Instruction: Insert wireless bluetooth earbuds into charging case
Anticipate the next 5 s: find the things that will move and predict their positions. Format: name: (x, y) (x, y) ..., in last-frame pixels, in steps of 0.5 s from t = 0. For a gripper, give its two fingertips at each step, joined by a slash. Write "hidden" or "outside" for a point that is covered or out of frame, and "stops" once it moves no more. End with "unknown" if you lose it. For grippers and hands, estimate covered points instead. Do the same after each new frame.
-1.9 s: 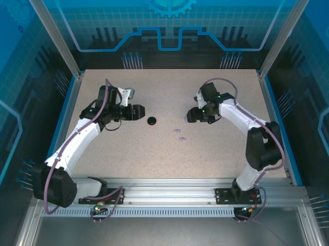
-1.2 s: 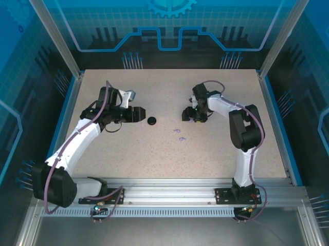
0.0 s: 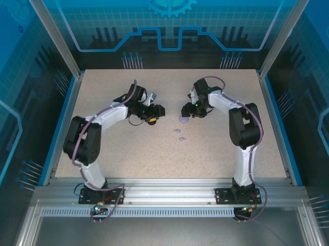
purple earbud charging case: (184, 118) (184, 119) (184, 119) (184, 119) (184, 118) (184, 113) (181, 99) (179, 102) stops
robot's left gripper: (159, 117)/(166, 115) (171, 118)/(178, 115) (177, 119)/(183, 117) (181, 119)/(185, 116) (183, 117)/(185, 116) (183, 112)/(186, 111) (178, 97)/(179, 98) (178, 102)/(179, 103) (178, 103)/(179, 105) stops
robot's right gripper: (184, 116)/(193, 117) (185, 117)/(191, 119) (187, 117)/(190, 118) (187, 118)/(189, 119) (187, 117)/(189, 118) (193, 110)/(198, 112) (192, 104)/(196, 104) (185, 106)/(187, 103) (181, 105)/(183, 103) stops

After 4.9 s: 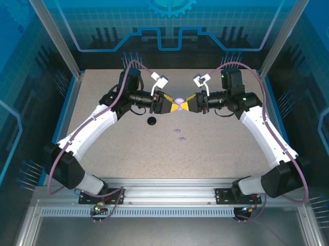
purple earbud charging case: (179, 104) (179, 102) (179, 100) (179, 102) (179, 105) (180, 110) (179, 114) (179, 113) (179, 113) (177, 113) (170, 113)
robot's left gripper: (177, 104)/(178, 107) (178, 102)/(179, 104) (179, 102)/(179, 104) (180, 104)/(180, 106) (179, 107)/(179, 109) (179, 113)/(179, 116) (179, 113)/(179, 116) (179, 112)/(179, 115) (179, 113)/(179, 116) (179, 116)/(179, 119) (172, 115)/(172, 118)
robot's right gripper: (182, 104)/(183, 103) (182, 102)/(183, 101) (182, 101)/(182, 100) (182, 100)/(184, 97) (183, 101)/(186, 98) (183, 102)/(186, 99) (185, 103)/(189, 98) (183, 112)/(187, 105) (183, 110)/(188, 104) (186, 102)/(193, 97) (196, 104)/(206, 102)

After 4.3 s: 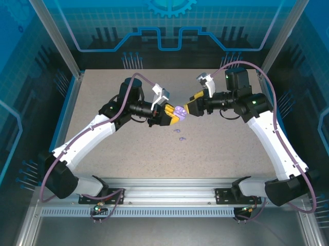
purple earbud charging case: (179, 113) (173, 113) (165, 114) (162, 114) stops
robot's left gripper: (179, 115)/(179, 118) (176, 117)/(176, 120) (163, 115)/(164, 118) (162, 116)/(162, 118) stops
robot's right gripper: (185, 105)/(191, 99) (196, 98)/(206, 95) (190, 119)/(199, 118) (180, 138)/(188, 134) (178, 139)/(185, 133) (180, 142)/(186, 137) (182, 138)/(186, 136) (182, 138)/(186, 136) (182, 138)/(186, 136) (183, 138)/(186, 137) (185, 133)/(188, 132)

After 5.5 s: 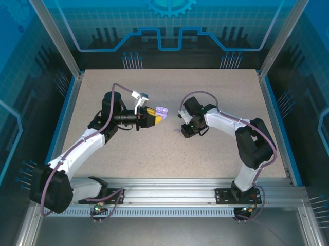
purple earbud charging case: (161, 113) (161, 113) (161, 114) (161, 114) (161, 114) (162, 115) (168, 121) (171, 125) (174, 128) (178, 130) (180, 128)
robot's left gripper: (161, 114)/(161, 117) (161, 114)/(161, 117) (161, 115)/(161, 117) (161, 115)/(161, 118) (161, 115)/(161, 117) (162, 116)/(163, 119) (168, 123)/(169, 124) (171, 127)/(173, 128) (173, 130)/(174, 131) (178, 133)/(179, 134) (180, 130)/(181, 132)
robot's right gripper: (186, 134)/(188, 132) (186, 135)/(189, 134) (185, 137)/(189, 135) (184, 138)/(189, 135) (185, 137)/(188, 136) (191, 135)/(193, 134) (192, 132)/(195, 132) (192, 129)/(194, 128) (190, 123)/(192, 123) (187, 121)/(189, 121) (184, 122)/(187, 121)

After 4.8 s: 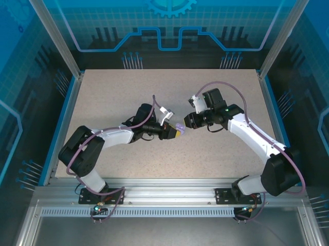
robot's left gripper: (179, 131)/(180, 132) (180, 130)/(181, 131) (180, 128)/(181, 130) (180, 128)/(181, 130) (180, 128)/(181, 130) (180, 128)/(181, 130) (180, 126)/(181, 128) stops

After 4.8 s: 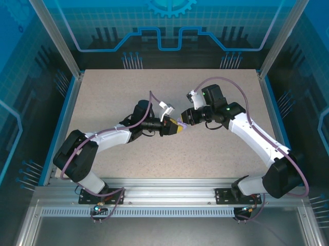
purple earbud charging case: (181, 124) (182, 122) (182, 121) (179, 120) (169, 116) (164, 116) (162, 118) stops
robot's left gripper: (181, 125)/(182, 127) (182, 124)/(183, 125) (182, 121)/(183, 123) (182, 120)/(183, 122) (170, 116)/(171, 118) (162, 118)/(163, 120) stops
robot's right gripper: (182, 116)/(184, 116) (182, 115)/(184, 115) (181, 116)/(185, 115) (179, 115)/(188, 113) (190, 113)/(202, 112) (181, 131)/(188, 130) (172, 135)/(178, 135) (173, 132)/(179, 132) (172, 131)/(178, 130) stops

